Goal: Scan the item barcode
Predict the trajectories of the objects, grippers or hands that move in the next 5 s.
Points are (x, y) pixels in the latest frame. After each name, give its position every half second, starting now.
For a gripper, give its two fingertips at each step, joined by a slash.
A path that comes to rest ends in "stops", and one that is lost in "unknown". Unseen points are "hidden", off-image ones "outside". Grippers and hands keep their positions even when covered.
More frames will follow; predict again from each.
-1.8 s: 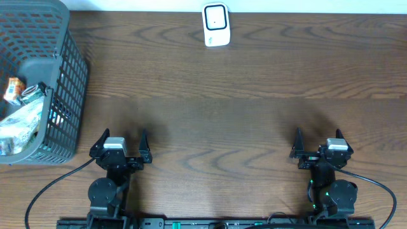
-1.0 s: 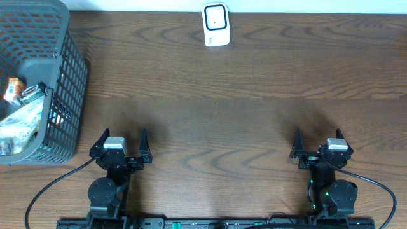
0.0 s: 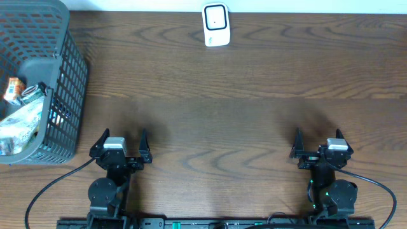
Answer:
robot's left gripper: (110, 130)/(144, 130) (110, 130)/(144, 130) (113, 130)/(146, 131) (131, 120)/(152, 129) (91, 90)/(123, 105) outside outside outside outside/(6, 49) (4, 107)/(33, 85) (12, 118)/(47, 109)

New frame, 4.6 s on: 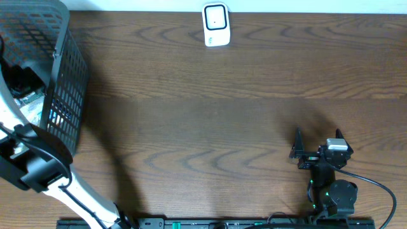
white and blue snack bag: (20, 126) (20, 126) (20, 126) (20, 126) (47, 87) (76, 45) (110, 17) (166, 45) (222, 73) (234, 78) (234, 78)
dark green box with round label: (33, 93) (33, 93) hidden hidden hidden hidden hidden hidden (41, 83) stops
robot's left gripper: (6, 114)/(39, 97) (12, 119)/(47, 110) (22, 128)/(51, 123) (34, 121)/(35, 121) (14, 58)/(15, 58) outside outside (219, 51)/(220, 51) (230, 73)/(249, 60) (210, 59)/(235, 41) (148, 20)/(179, 10)

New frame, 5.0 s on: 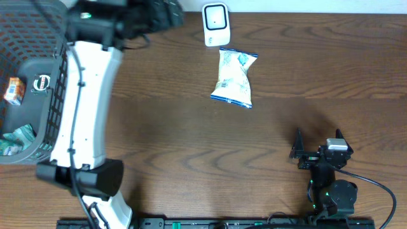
teal tissue pack: (9, 148) hidden hidden hidden hidden hidden hidden (6, 149) (16, 70) (53, 10) (176, 37)
robot's left gripper: (148, 20)/(179, 10) outside/(17, 14) outside/(9, 96) outside/(18, 109) outside/(17, 124) (4, 151)/(24, 133) (8, 152)/(25, 137) (16, 148)/(17, 147) outside (58, 4)/(59, 3) (177, 37)/(178, 36)

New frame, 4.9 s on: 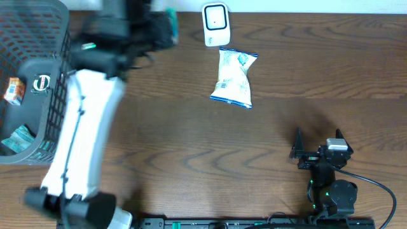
teal tissue pack: (170, 25) (199, 85) (204, 97) (205, 97) (206, 96) (196, 90) (190, 85) (190, 85) (191, 83) (193, 81) hidden
robot's left gripper: (168, 28)/(169, 28) (195, 70)/(196, 70) (189, 83)/(211, 86) (195, 94)/(208, 94) (195, 93)/(210, 94) (188, 82)/(198, 83) (184, 61)/(197, 62) (188, 88)/(202, 89) (194, 84)/(196, 84) (201, 77)/(213, 78) (228, 82)/(241, 84)

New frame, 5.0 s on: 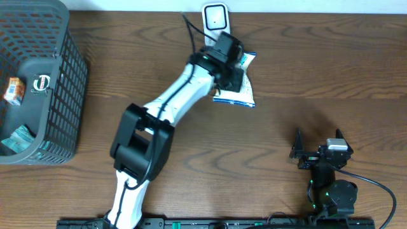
white and blue snack bag: (234, 78) (234, 83) (235, 85) (237, 87) (238, 88) (241, 85) (244, 82) stops
robot's left gripper: (228, 82)/(241, 84) (234, 108)/(245, 111) (234, 47)/(247, 49) (225, 72)/(235, 74) (238, 76)/(248, 80) (231, 98)/(242, 101) (234, 90)/(245, 92) (232, 70)/(244, 72) (114, 1)/outside outside/(16, 28) outside/(21, 66)

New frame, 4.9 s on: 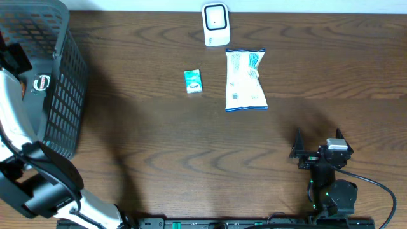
orange tissue pack: (14, 91) hidden hidden hidden hidden (20, 95) (22, 94) hidden hidden (211, 73) (218, 84)
robot's left gripper: outside/(19, 61) (6, 82)/(29, 82) (5, 91)/(26, 91) (16, 88)/(29, 89) (14, 90)/(32, 90) (23, 95)/(26, 95) (3, 62)/(6, 61) (37, 6)/(39, 4) (159, 31)/(162, 30) (206, 63)/(209, 62) (215, 75)/(224, 74)

